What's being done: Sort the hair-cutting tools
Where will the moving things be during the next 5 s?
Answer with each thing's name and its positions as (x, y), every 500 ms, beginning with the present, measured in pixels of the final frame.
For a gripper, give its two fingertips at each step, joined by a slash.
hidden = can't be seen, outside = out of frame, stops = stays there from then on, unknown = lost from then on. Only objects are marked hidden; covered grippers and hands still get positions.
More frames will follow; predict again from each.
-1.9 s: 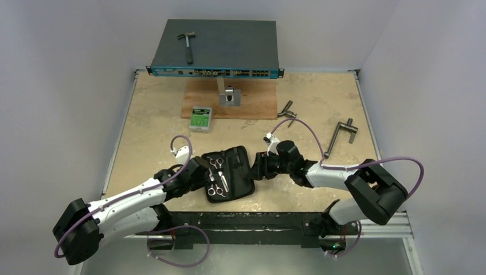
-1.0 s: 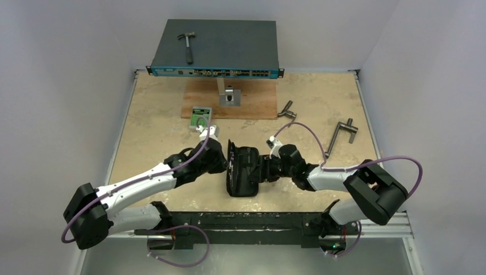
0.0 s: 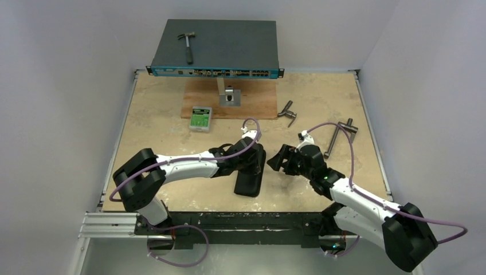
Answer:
black zippered hair-cutting tool case: (251, 170) (254, 173) (256, 173) (256, 172) (257, 172) (258, 170) (260, 164) (261, 161) (261, 162) (258, 162) (249, 163)
robot's left gripper: (259, 170)/(260, 170) (265, 174)/(265, 175) (264, 176)/(269, 178) (245, 183)/(251, 185) (238, 198)/(243, 200) (240, 196)/(242, 196) (237, 178)/(240, 178) (221, 165)/(224, 164) (222, 176)/(225, 175) (235, 186)/(238, 186) (238, 177)/(241, 177)
robot's right gripper: (268, 162)/(281, 164) (263, 145)/(275, 148) (263, 153)/(273, 155) (265, 155)/(273, 157) (265, 156)/(273, 158) (266, 158)/(273, 160) (267, 161)/(275, 163) (269, 157)/(281, 160) (277, 142)/(291, 148) (275, 144)/(286, 148) (274, 156)/(282, 159)

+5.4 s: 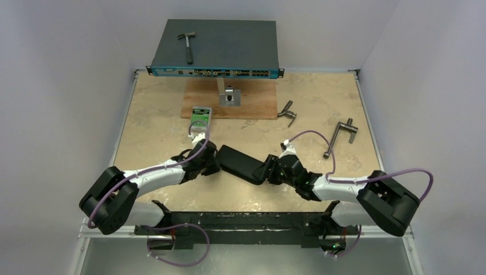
black zippered hair-cutting tool case: (241, 164) (240, 164) (240, 164) (238, 165) (232, 166) stops
robot's left gripper: (217, 168)/(220, 167) (202, 162)/(207, 160) (219, 154)/(223, 152) (222, 156)/(226, 154) (217, 158)/(221, 156) (216, 161)/(220, 159) (212, 162)/(218, 160) (215, 166)/(221, 164) (219, 167)/(224, 165) (216, 167)/(220, 165) (213, 168)/(218, 167)
robot's right gripper: (254, 173)/(262, 175) (255, 170)/(270, 170) (268, 163)/(281, 164) (259, 164)/(269, 165) (252, 169)/(262, 168) (258, 183)/(267, 181) (255, 180)/(264, 178) (258, 175)/(265, 175) (257, 180)/(264, 179) (252, 177)/(259, 176) (251, 174)/(257, 173)

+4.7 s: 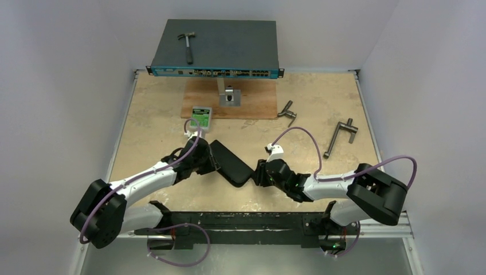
black zippered hair-cutting tool case: (229, 163) (229, 163) (228, 163) (227, 163) (227, 163) (228, 162) (235, 161) (238, 160) (240, 159) stops
robot's left gripper: (214, 168)/(219, 166) (212, 165)/(216, 164) (212, 154)/(216, 152) (201, 158)/(206, 155) (208, 177)/(213, 174) (218, 172)/(223, 170) (224, 166)/(228, 164) (229, 161)/(233, 160) (233, 158)/(238, 156) (243, 150)/(247, 148) (245, 149)/(249, 148)
robot's right gripper: (252, 175)/(258, 174) (255, 174)/(261, 173) (253, 173)/(260, 172) (250, 167)/(266, 162) (245, 160)/(261, 156) (239, 167)/(252, 164) (245, 178)/(256, 176) (252, 172)/(265, 171) (251, 168)/(264, 168) (253, 165)/(268, 163) (251, 161)/(266, 157)

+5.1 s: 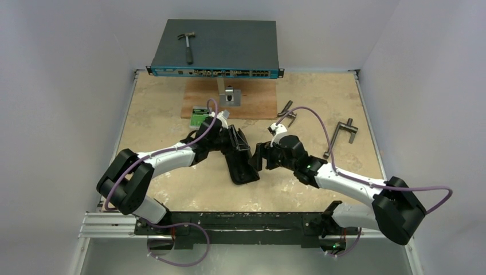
black zippered hair-cutting tool case: (241, 157) (241, 157) (241, 157) (241, 159) (244, 164) (247, 166) (248, 166) (248, 166) (248, 166) (255, 169) (257, 166)
robot's left gripper: (245, 149)/(249, 148) (244, 148)/(248, 147) (235, 148)/(240, 147) (227, 164)/(231, 163) (226, 162)/(231, 160) (223, 162)/(227, 160) (224, 165)/(229, 163) (225, 165)/(230, 163) (226, 163)/(230, 162) (226, 151)/(232, 150) (236, 179)/(241, 182)
robot's right gripper: (249, 162)/(263, 156) (249, 165)/(260, 160) (251, 163)/(259, 161) (253, 162)/(256, 161) (257, 169)/(259, 169) (259, 171)/(265, 171) (255, 158)/(268, 158) (256, 155)/(262, 155) (260, 156)/(261, 156) (272, 160)/(273, 161) (275, 160)/(276, 161)

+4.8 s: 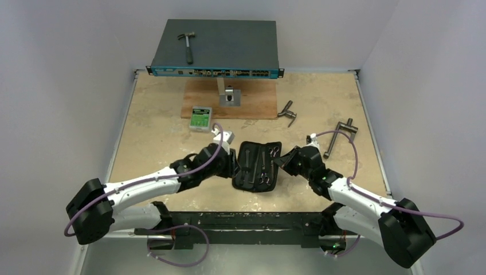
robot's left gripper: (234, 166)/(240, 168) (240, 185)/(244, 189) (250, 190)/(255, 195) (255, 186)/(258, 190) (249, 188)/(252, 192) (251, 190)/(255, 196) (250, 188)/(254, 194) (250, 186)/(254, 191) (252, 185)/(254, 188) (252, 186)/(255, 191) (250, 189)/(254, 193)

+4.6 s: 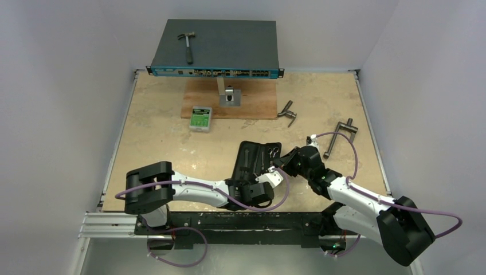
black zippered hair-cutting tool case: (257, 166) (257, 166) (257, 166) (257, 167) (257, 169) (256, 169) (257, 168) (255, 168) (251, 168) (246, 168) (243, 168)
robot's left gripper: (252, 187)/(255, 191) (250, 189)/(253, 193) (252, 189)/(254, 191) (253, 189)/(253, 190) (251, 192)/(251, 193) (250, 197)/(251, 198) (248, 206)/(248, 206) (244, 194)/(244, 194) (226, 171)/(231, 172) (212, 174)/(218, 174) (206, 175)/(213, 175)
robot's right gripper: (274, 161)/(275, 162) (274, 161)/(275, 162) (275, 161)/(276, 162) (275, 161)/(276, 162) (275, 163)/(276, 163) (275, 164)/(276, 165) (275, 162)/(276, 163) (274, 162)/(275, 163) (260, 156)/(268, 159) (235, 157)/(245, 158) (231, 159)/(243, 159)

